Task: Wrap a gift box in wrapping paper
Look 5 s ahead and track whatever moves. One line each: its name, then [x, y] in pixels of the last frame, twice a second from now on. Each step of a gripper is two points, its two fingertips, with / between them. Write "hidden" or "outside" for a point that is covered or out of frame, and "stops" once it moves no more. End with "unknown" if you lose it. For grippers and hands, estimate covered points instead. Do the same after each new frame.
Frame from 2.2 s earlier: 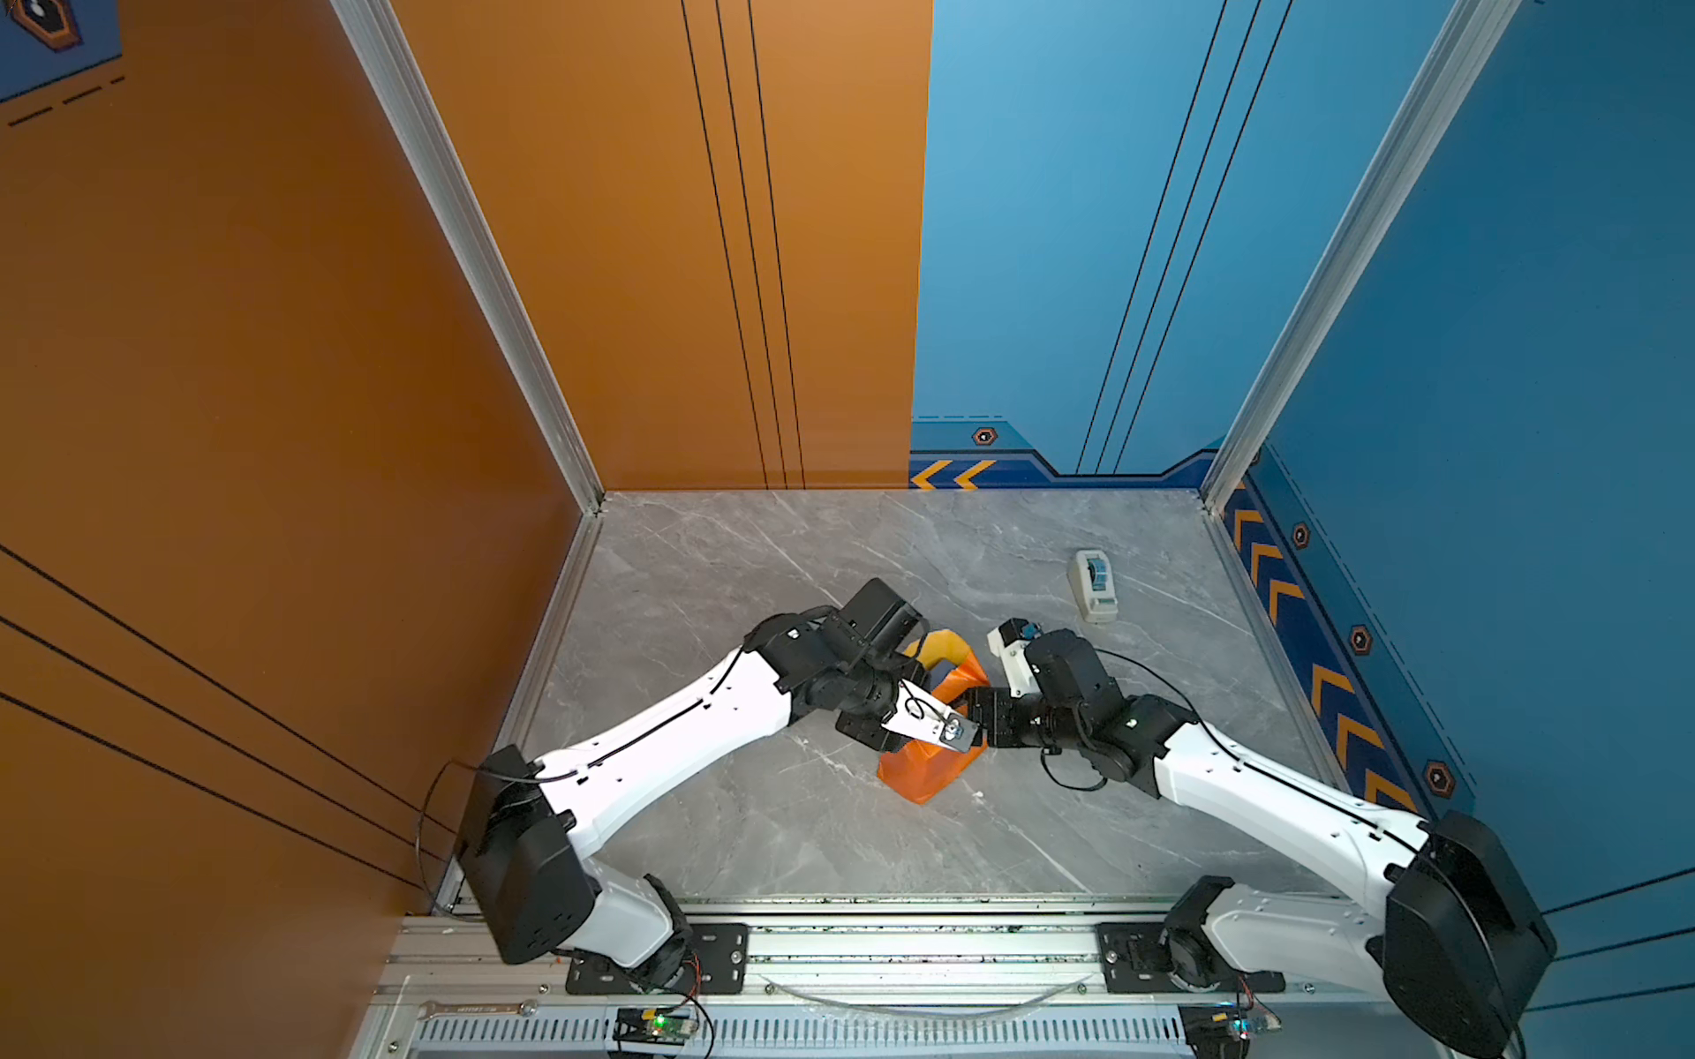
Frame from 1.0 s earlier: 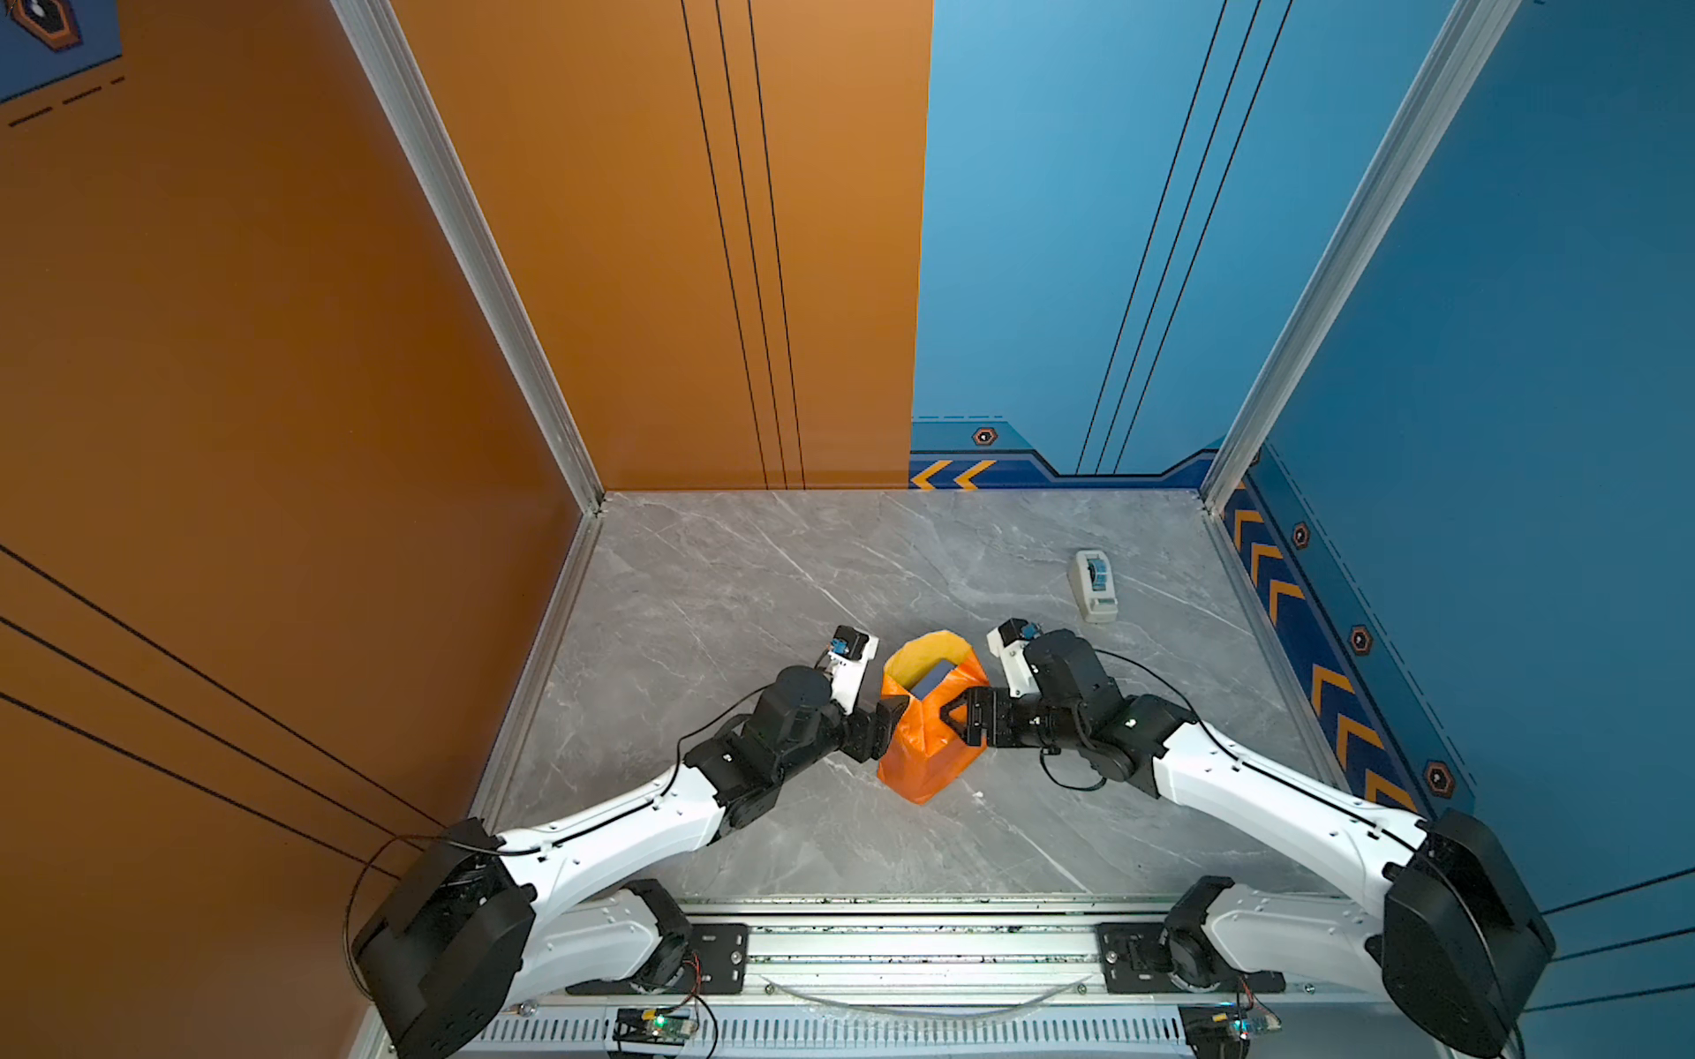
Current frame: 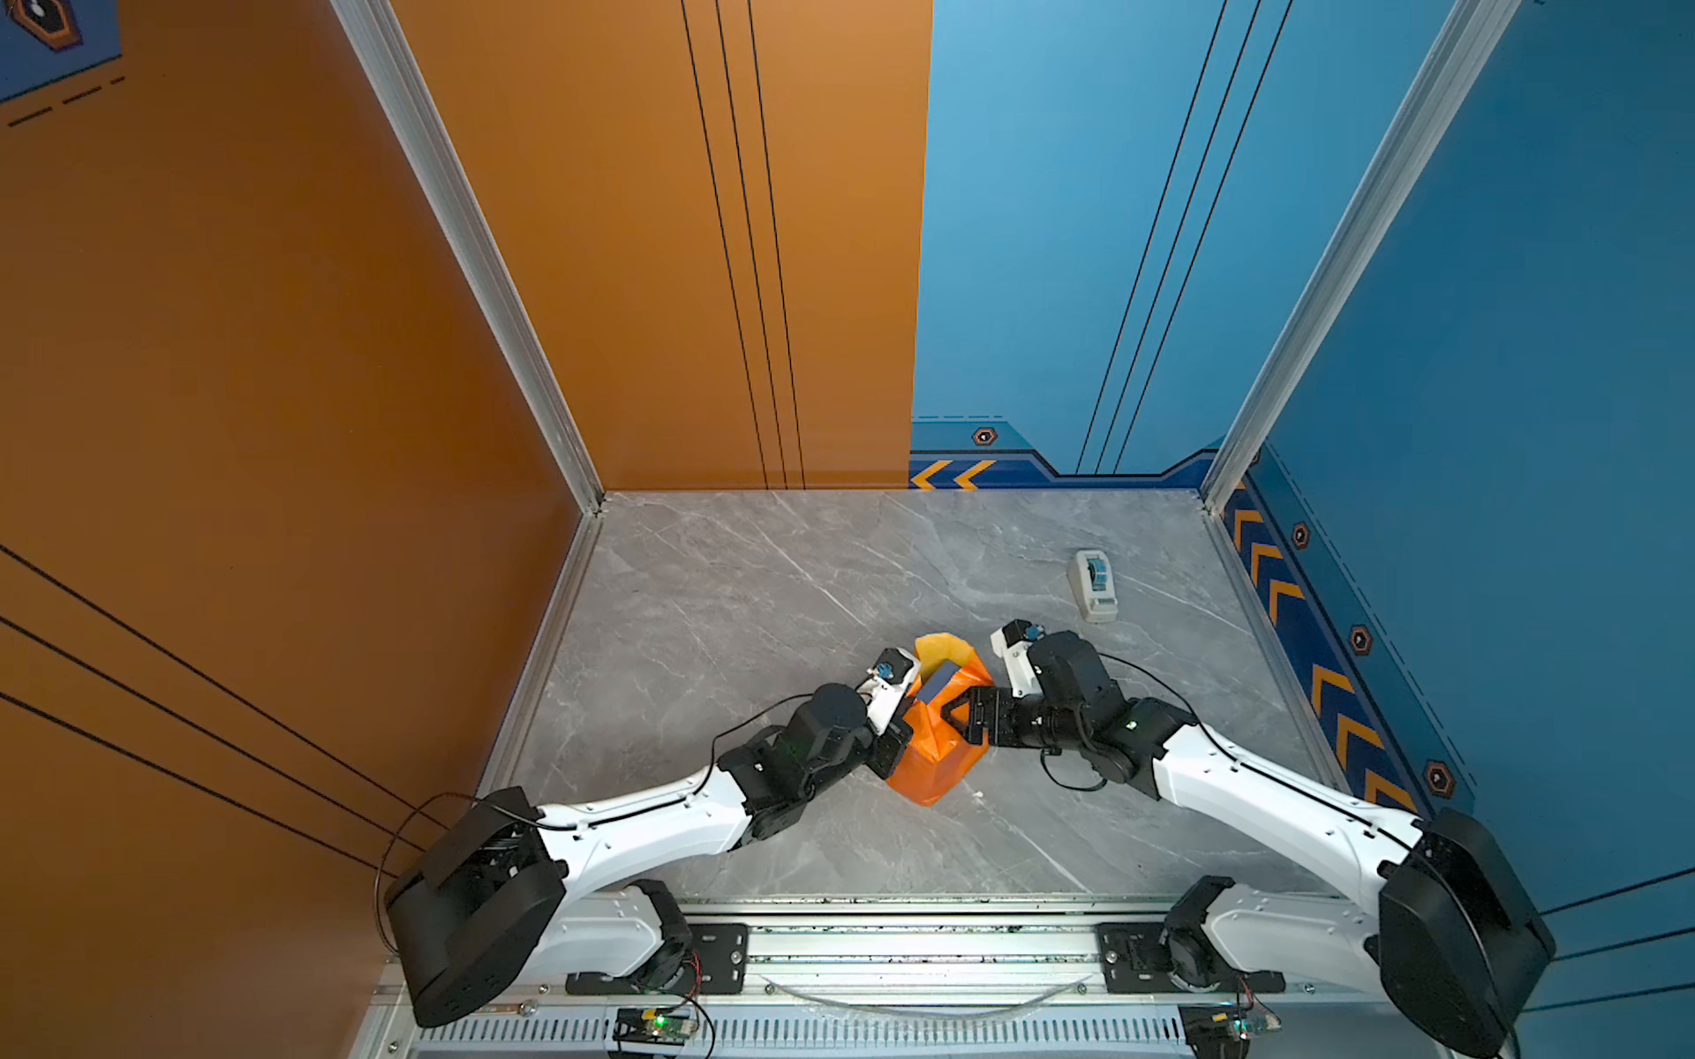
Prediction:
robot's left gripper: [912, 702]/[913, 702] [911, 715]/[911, 715] [909, 711]/[909, 711] [909, 710]/[915, 718] [916, 717]/[916, 717] [929, 723]/[929, 723] [934, 726]/[934, 726] [922, 700]/[939, 744] [842, 646]/[878, 669] [856, 671]/[890, 685] [896, 684]/[927, 701]
robot's right gripper: [943, 713]/[985, 716] [943, 712]/[985, 718] [932, 740]/[982, 743] [933, 732]/[982, 739] [941, 719]/[987, 727] [961, 707]/[1010, 720] [949, 713]/[995, 737] [957, 714]/[998, 730] [962, 713]/[1011, 729] [1009, 738]/[1040, 750] [980, 728]/[1006, 737]

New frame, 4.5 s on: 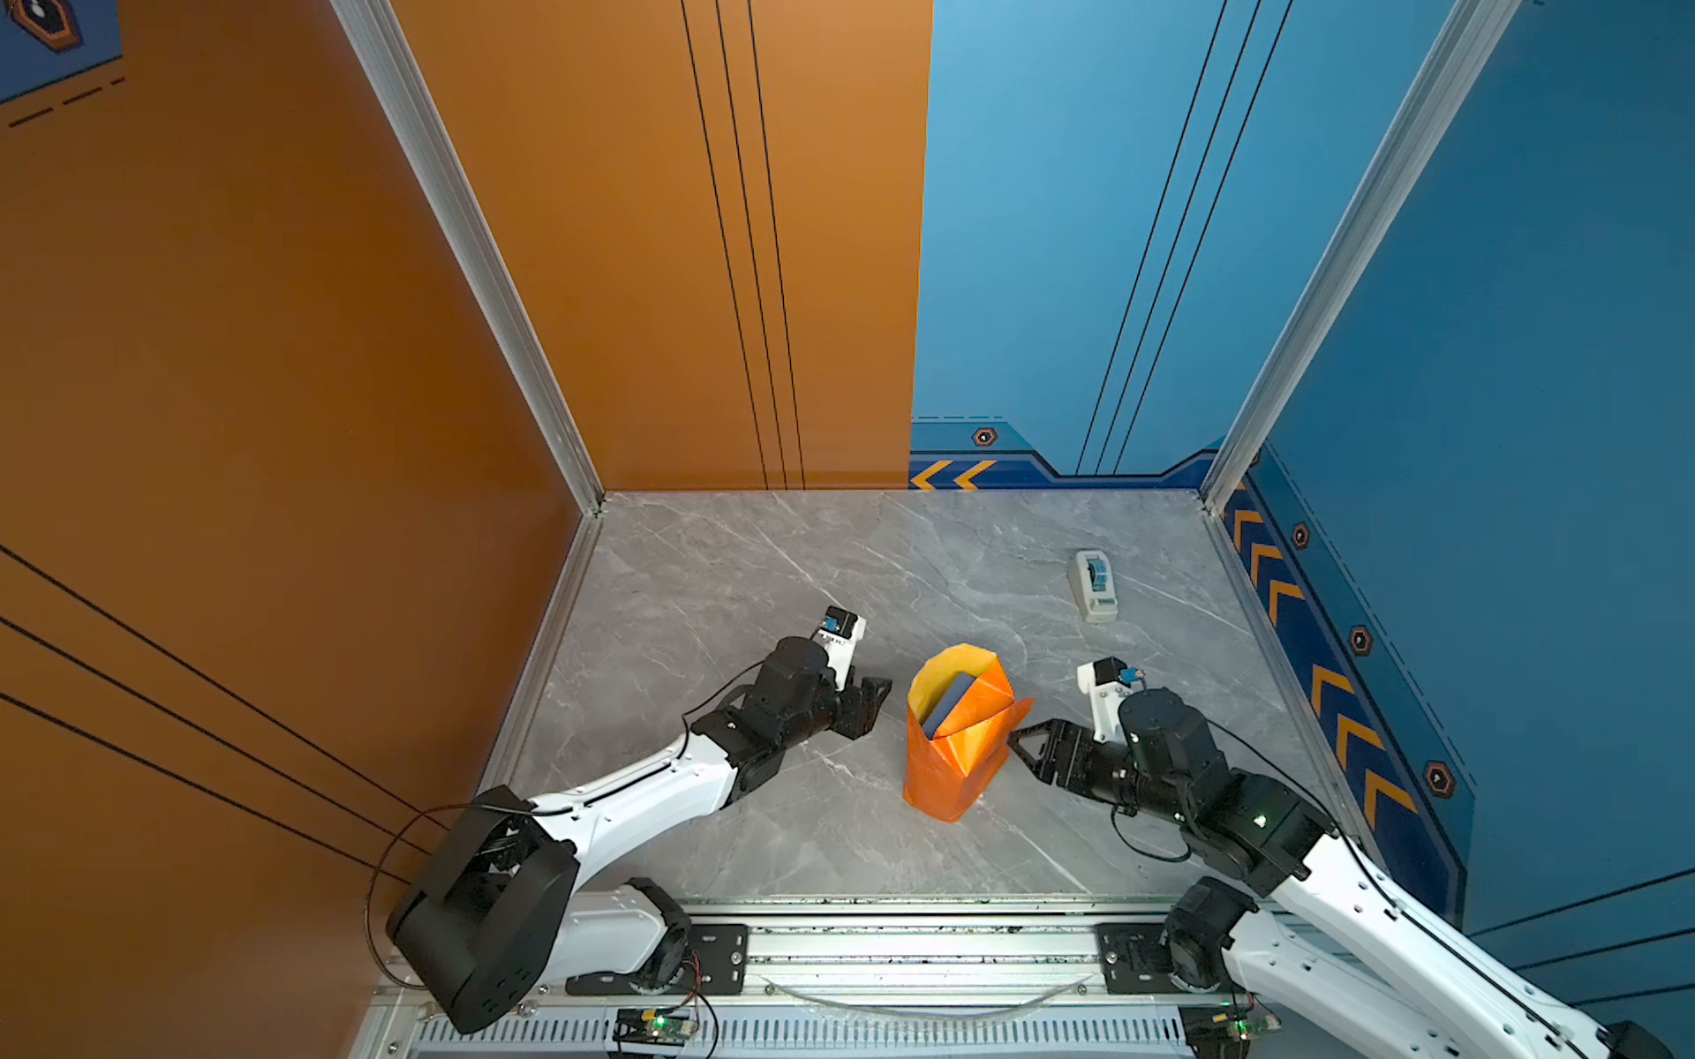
robot's left gripper: [856, 671]/[890, 685] [896, 684]/[927, 701] [916, 694]/[947, 715] [912, 690]/[947, 714] [872, 713]/[913, 752] [904, 717]/[938, 752] [918, 718]/[932, 728] [942, 728]/[942, 728] [965, 737]/[966, 740] [967, 742]/[967, 745] [969, 728]/[975, 756]
robot's right gripper: [1009, 737]/[1040, 750] [980, 728]/[1006, 737] [967, 718]/[991, 725] [969, 709]/[1000, 719] [972, 715]/[997, 723] [972, 715]/[996, 723] [970, 716]/[995, 724] [971, 715]/[996, 723] [973, 712]/[1005, 727] stops

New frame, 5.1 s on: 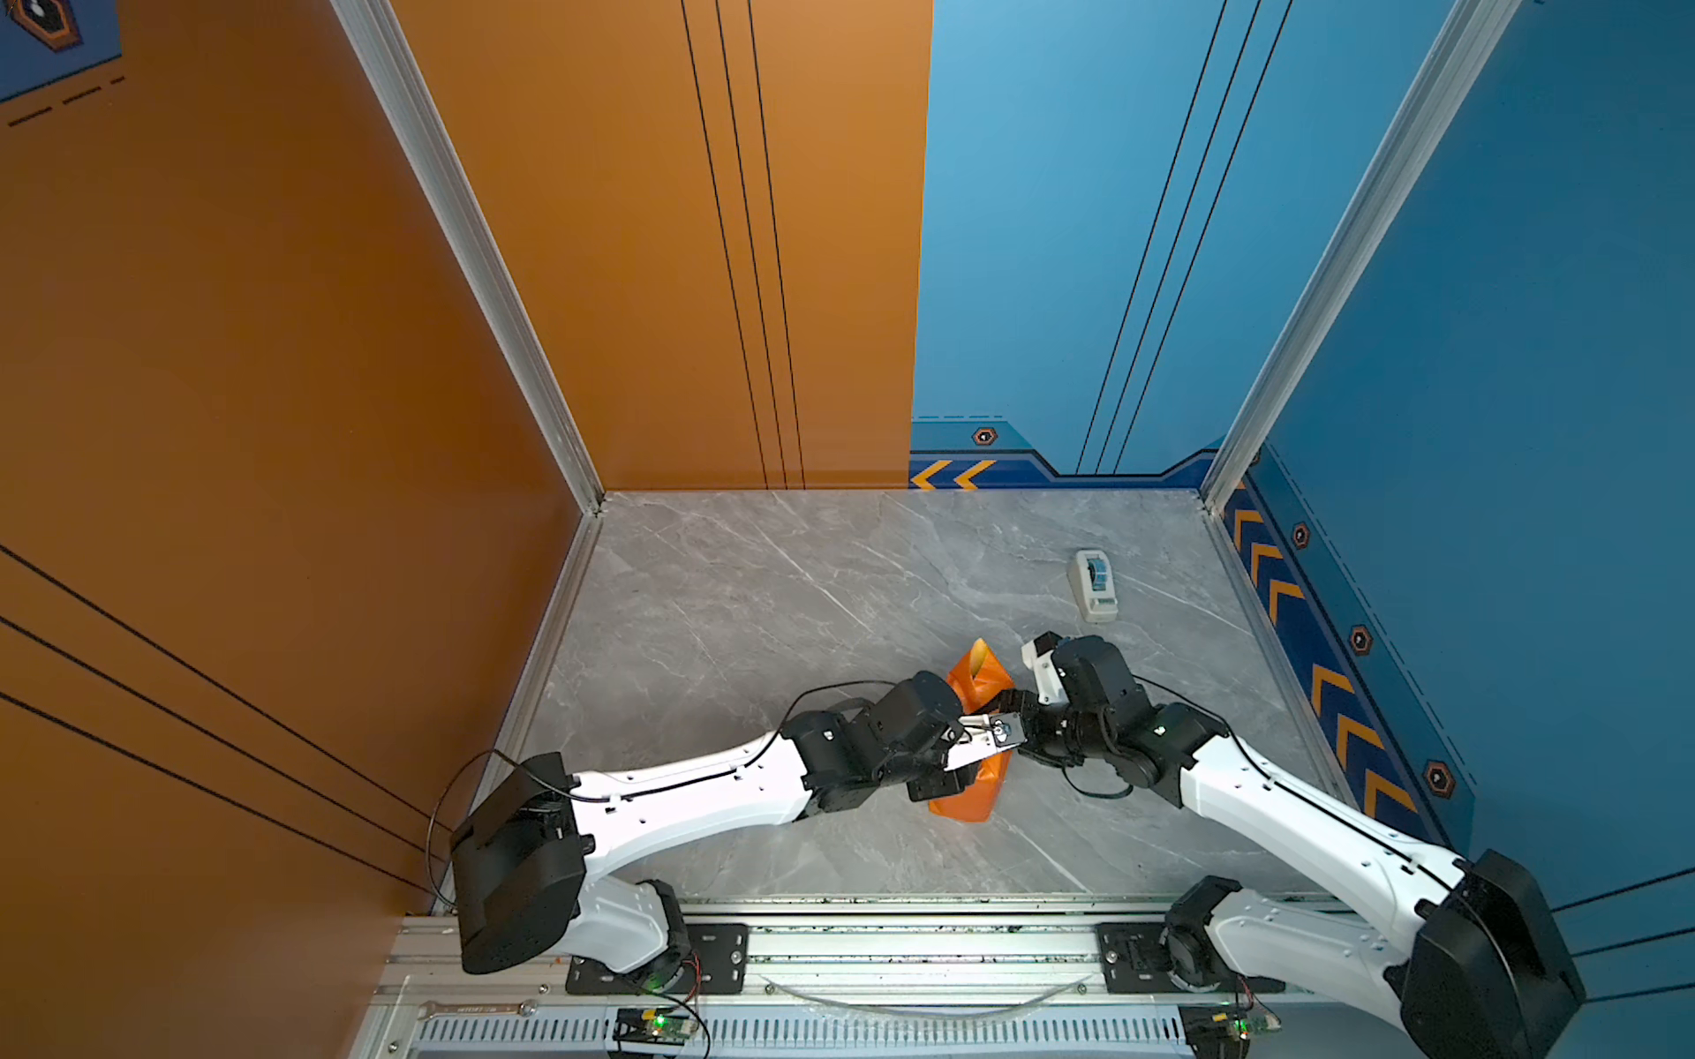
robot's left gripper: [966, 723]/[975, 760] [897, 655]/[929, 689] [918, 704]/[949, 726] [940, 713]/[964, 729] [942, 711]/[965, 729] [942, 710]/[964, 729] [942, 708]/[965, 727] [947, 692]/[961, 705] [959, 686]/[968, 698] [978, 692]/[984, 704] [991, 698]/[995, 708]
robot's right gripper: [972, 722]/[1003, 734] [975, 720]/[1001, 731] [976, 721]/[999, 734] [1007, 705]/[1039, 720] [1013, 637]/[1041, 630] [990, 671]/[1004, 650] [979, 684]/[990, 659] [979, 685]/[990, 661] [984, 689]/[996, 666] [987, 693]/[1000, 671] [1006, 672]/[1030, 658]

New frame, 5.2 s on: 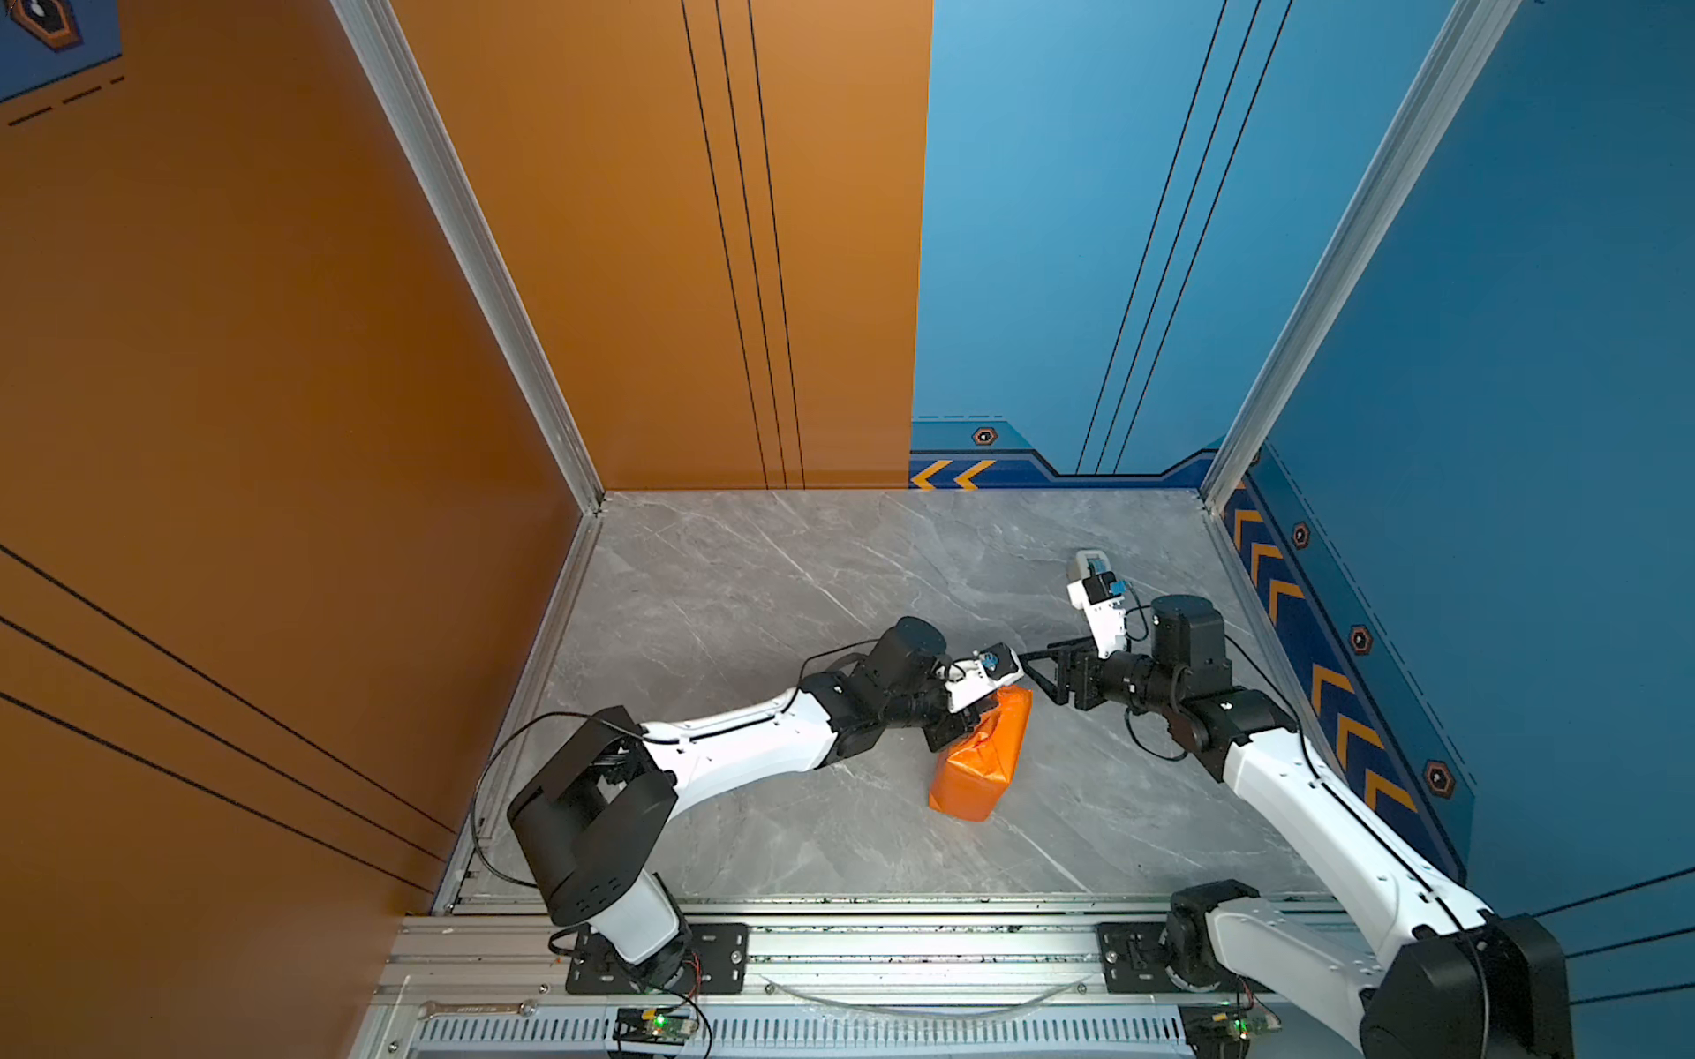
robot's left gripper: [990, 698]/[994, 708] [973, 692]/[980, 707] [963, 674]/[978, 704] [977, 673]/[990, 704] [982, 670]/[992, 698] [985, 673]/[993, 701] [987, 675]/[995, 703] [980, 670]/[992, 711] [968, 658]/[963, 704] [967, 672]/[958, 721] [965, 661]/[954, 722]
robot's right gripper: [1020, 660]/[1048, 650] [992, 678]/[1017, 667] [992, 691]/[1013, 678] [991, 692]/[1012, 679] [1001, 687]/[1031, 677] [990, 683]/[1034, 695] [983, 674]/[1026, 689] [987, 674]/[1009, 681] [985, 676]/[1005, 683] [981, 680]/[1000, 685] [974, 676]/[986, 679]

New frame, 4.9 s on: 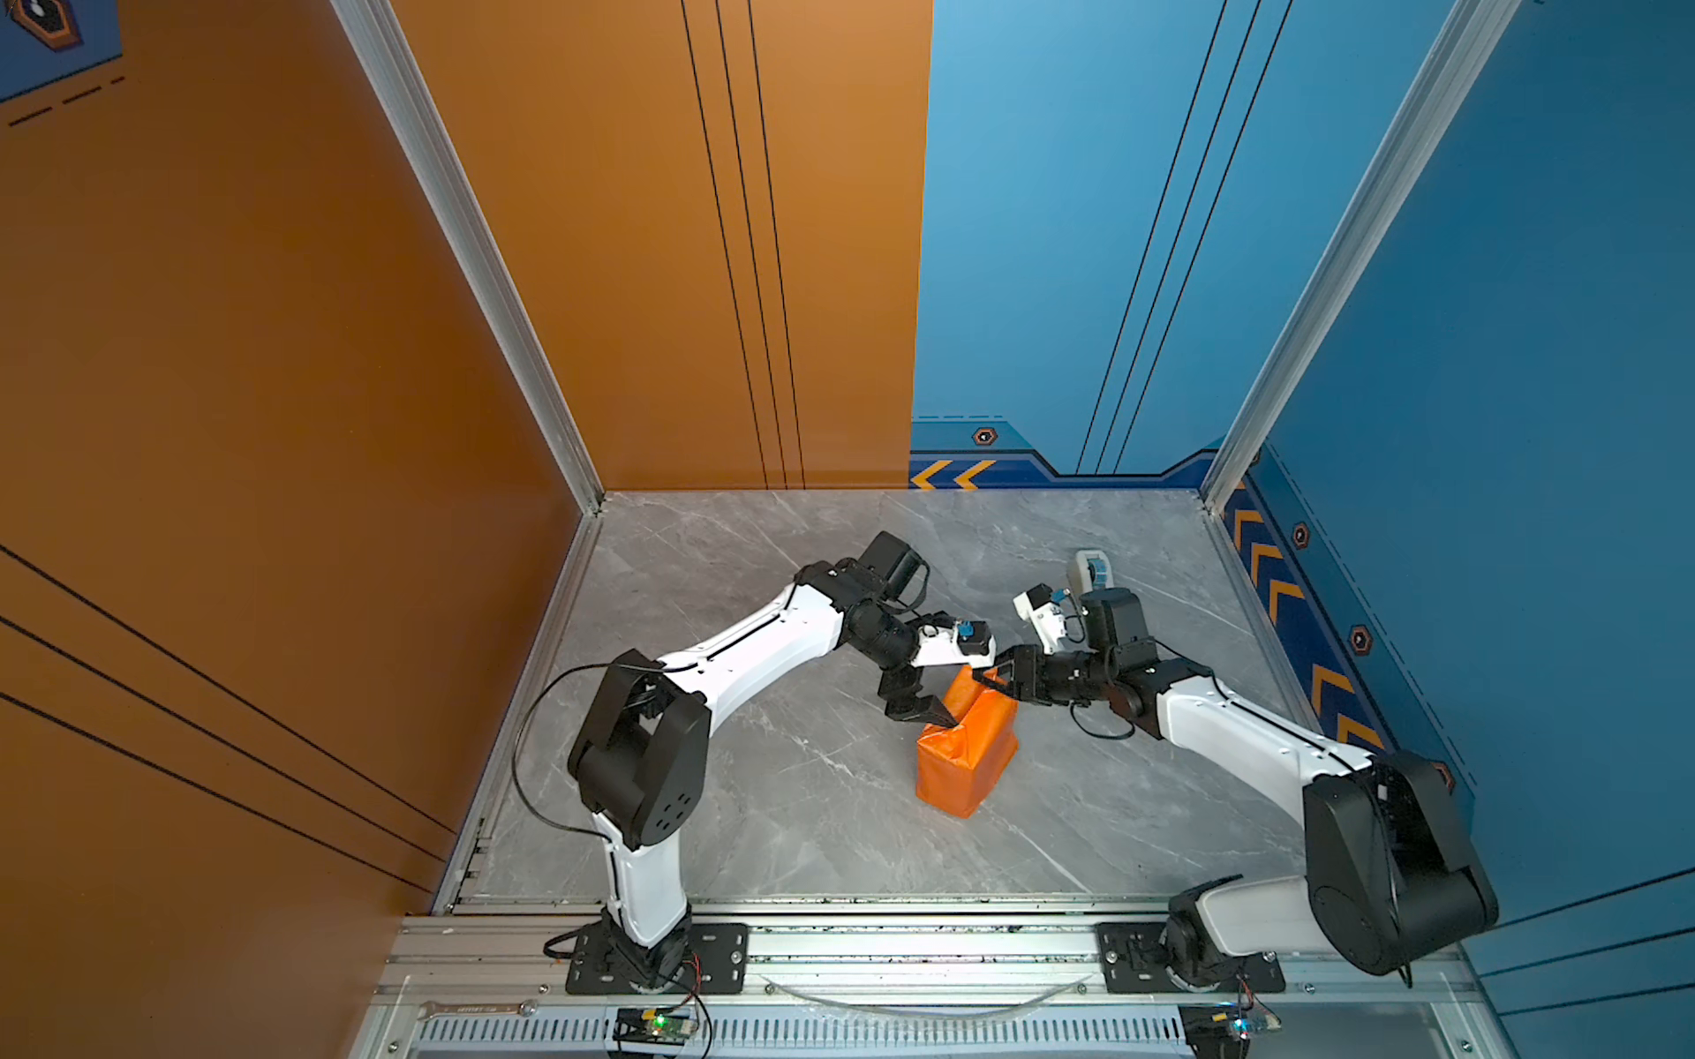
robot's left gripper: [965, 666]/[955, 724] [974, 673]/[961, 730] [984, 687]/[970, 739] [987, 690]/[973, 741] [987, 691]/[973, 745] [985, 666]/[974, 720] [987, 684]/[974, 738] stops
robot's right gripper: [975, 676]/[988, 680] [978, 679]/[989, 682] [992, 685]/[1013, 693] [992, 690]/[1028, 708] [992, 706]/[1014, 718] [997, 705]/[1016, 715] [997, 704]/[1016, 715] [1005, 700]/[1035, 717] [1094, 624]/[1123, 639] [1105, 578]/[1125, 587] [1094, 577]/[1112, 586]

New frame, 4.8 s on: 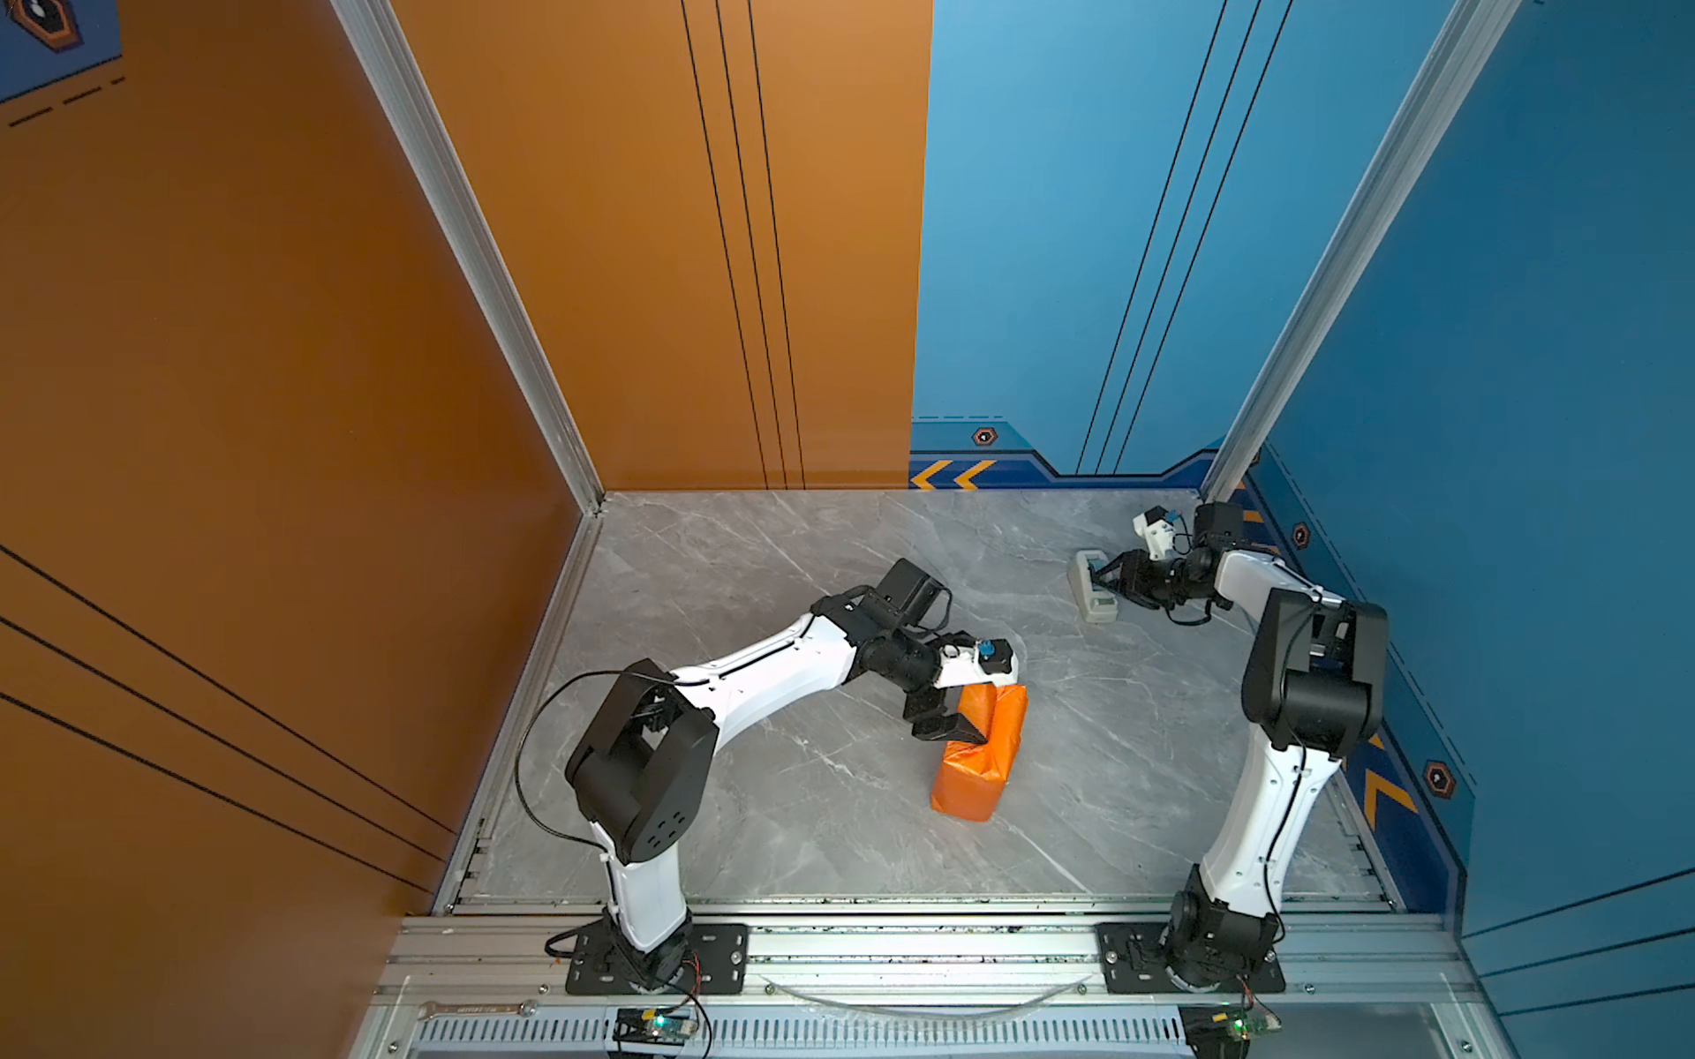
robot's right gripper: [1095, 576]/[1110, 584] [1091, 576]/[1107, 584] [1089, 581]/[1105, 589] [1088, 585]/[1106, 592] [1089, 584]/[1106, 591] [1095, 582]/[1102, 589] [1092, 584]/[1096, 588] [1098, 589]/[1098, 590] [1115, 607]/[1116, 608] [1109, 646]/[1110, 646] [1118, 662]/[1119, 662]

